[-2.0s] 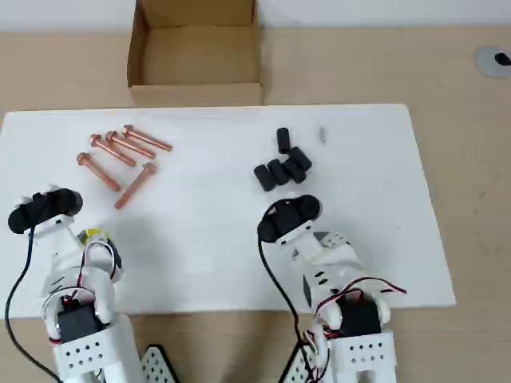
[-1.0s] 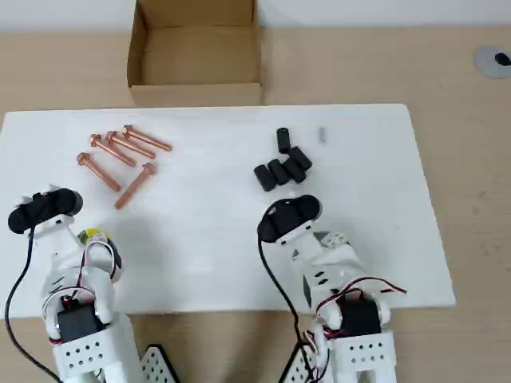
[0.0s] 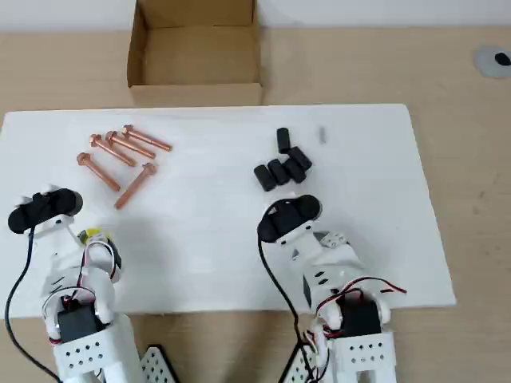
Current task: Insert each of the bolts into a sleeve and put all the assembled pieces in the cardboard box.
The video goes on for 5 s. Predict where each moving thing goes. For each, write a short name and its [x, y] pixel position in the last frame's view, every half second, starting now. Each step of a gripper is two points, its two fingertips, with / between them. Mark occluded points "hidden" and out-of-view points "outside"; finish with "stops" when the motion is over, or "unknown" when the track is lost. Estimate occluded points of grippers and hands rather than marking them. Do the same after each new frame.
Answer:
copper bolt: [99, 172] [99, 172] [99, 172] [99, 172] [99, 172] [99, 172] [99, 172] [99, 172] [100, 172] [100, 172] [102, 182]
left gripper: [81, 235]/[88, 231] [85, 231]/[93, 227] [76, 200]/[93, 192] [67, 169]/[93, 156] [66, 158]/[97, 141] [63, 169]/[85, 158] [65, 173]/[85, 162] [75, 172]/[98, 157] [85, 180]/[105, 171] [84, 176]/[104, 161] [86, 178]/[100, 171]
right gripper: [307, 242]/[315, 236] [307, 242]/[315, 236] [306, 212]/[315, 207] [305, 183]/[315, 177] [304, 167]/[317, 160] [301, 168]/[319, 160] stops

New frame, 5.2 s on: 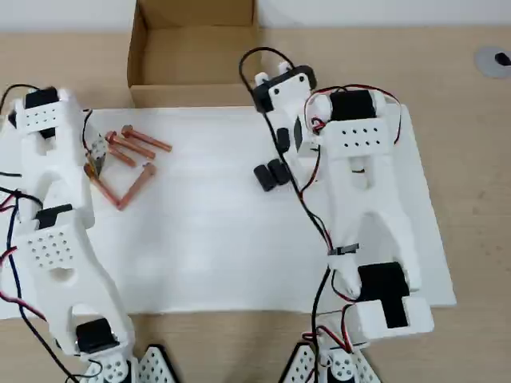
copper bolt: [102, 186] [88, 174] [83, 192] [85, 197] [86, 198] [86, 198] [86, 198] [86, 198] [87, 198] [86, 198] [78, 186]
left gripper: [86, 179]/[98, 175] [74, 166]/[85, 160] [69, 193]/[84, 184] [72, 198]/[86, 189] [72, 199]/[87, 190] [73, 199]/[87, 190] [73, 199]/[87, 190] [73, 199]/[87, 190] [73, 199]/[88, 190] [72, 197]/[87, 189] [61, 184]/[77, 175]
right gripper: [299, 167]/[320, 160] [297, 151]/[322, 145] [284, 137]/[313, 132] [274, 137]/[304, 131] [272, 140]/[302, 134] [271, 143]/[301, 134] [271, 145]/[299, 135] [271, 146]/[293, 137] [271, 146]/[286, 140] [270, 144]/[284, 138] [264, 123]/[279, 116]

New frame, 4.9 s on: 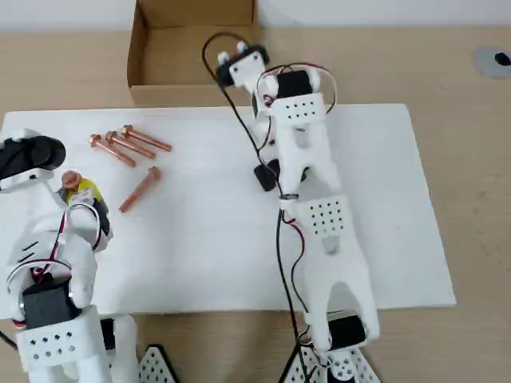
copper bolt: [81, 190] [62, 183] [61, 185] [73, 186] [92, 186] [121, 198] [136, 216] [150, 215] [159, 211] [161, 213] [161, 215]
black sleeve: [274, 133] hidden hidden [337, 187] [292, 174] [235, 176] [196, 201] [173, 223] stops
left gripper: [64, 188]/[80, 180] [43, 179]/[60, 169] [38, 182]/[57, 170] [46, 187]/[67, 173] [64, 188]/[86, 173] [96, 197]/[121, 189] [115, 210]/[142, 211] [130, 206]/[157, 207] [141, 201]/[167, 203] [143, 203]/[169, 205] [144, 204]/[169, 207]
right gripper: [267, 136]/[282, 130] [298, 104]/[322, 95] [323, 130]/[351, 118] [321, 180]/[351, 167] [278, 177]/[303, 164] [223, 180]/[244, 167] [185, 207]/[205, 190] [162, 228]/[180, 210] stops

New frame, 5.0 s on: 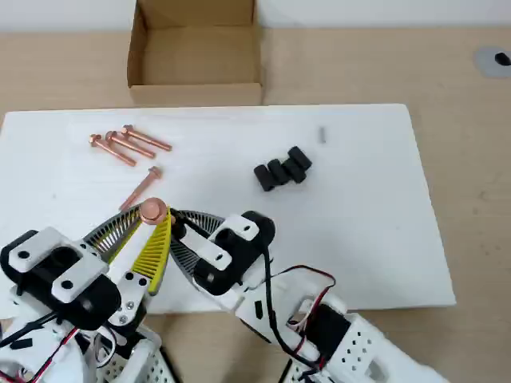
copper bolt: [161, 215] [154, 199] [143, 198] [146, 201] [151, 205] [156, 209] [150, 235] [140, 266] [128, 285] [118, 286] [118, 286]
black sleeve: [174, 224] [174, 223] [173, 223] [173, 224] [173, 224] [174, 224] [175, 222] [175, 220] [176, 219] [190, 202] [213, 179]
left gripper: [144, 204]/[169, 207] [140, 186]/[161, 190] [128, 189]/[153, 190] [130, 192]/[156, 194] [135, 196]/[160, 198] [140, 200]/[165, 203] [139, 197]/[174, 205] [136, 193]/[183, 207] [123, 188]/[171, 201] [89, 187]/[125, 186] [67, 207]/[98, 197]
right gripper: [164, 230]/[181, 211] [164, 229]/[180, 210] [162, 229]/[180, 210] [162, 229]/[180, 210] [163, 229]/[180, 210] [164, 230]/[180, 210] [164, 228]/[181, 208] [165, 226]/[182, 206] [165, 224]/[183, 205] [179, 207]/[198, 189] [201, 183]/[222, 168]

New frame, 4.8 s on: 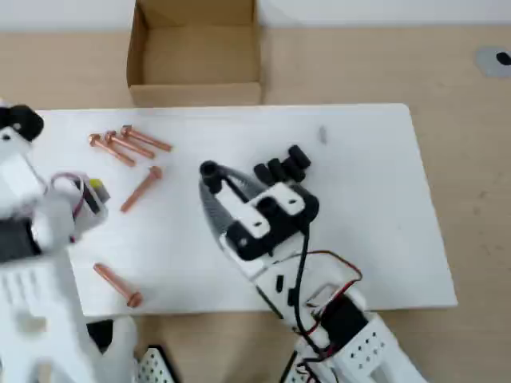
copper bolt: [118, 286] [118, 286] [118, 286] [118, 286] [106, 290] [96, 293] [96, 293] [96, 293] [96, 293] [97, 293] [104, 291]
black sleeve: [211, 177] [215, 181] [220, 184] [220, 184] [220, 184] [220, 184] [223, 185] [225, 185] stops
left gripper: [64, 190]/[95, 180] [73, 233]/[102, 221] [81, 276]/[109, 262] [85, 290]/[112, 275] [68, 269]/[92, 255] [54, 255]/[76, 243] [50, 268]/[74, 262] [47, 281]/[73, 280] [59, 290]/[80, 288] [61, 294]/[85, 292] [69, 297]/[93, 295]
right gripper: [200, 181]/[220, 166] [204, 185]/[224, 170] [208, 188]/[228, 174] [208, 188]/[228, 174] [208, 188]/[228, 174] [209, 188]/[229, 174] [212, 189]/[232, 175] [214, 189]/[234, 175] stops

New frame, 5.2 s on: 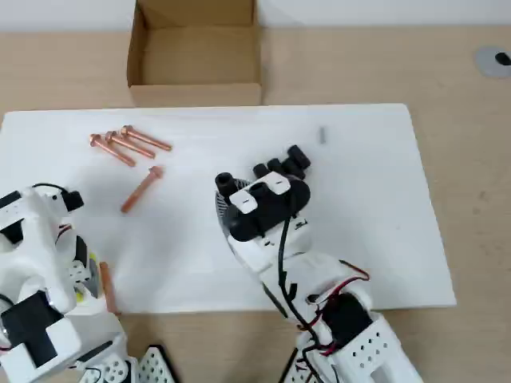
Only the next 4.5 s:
copper bolt: [109, 290] [109, 290] [109, 290] [108, 290] [105, 289] [96, 289] [89, 288] stops
left gripper: [81, 300]/[97, 298] [50, 281]/[87, 279] [67, 279]/[97, 278] [84, 278]/[106, 277] [93, 273]/[111, 273] [74, 256]/[94, 255] [60, 244]/[82, 245] [60, 258]/[80, 263] [67, 288]/[91, 290] [72, 293]/[103, 295]

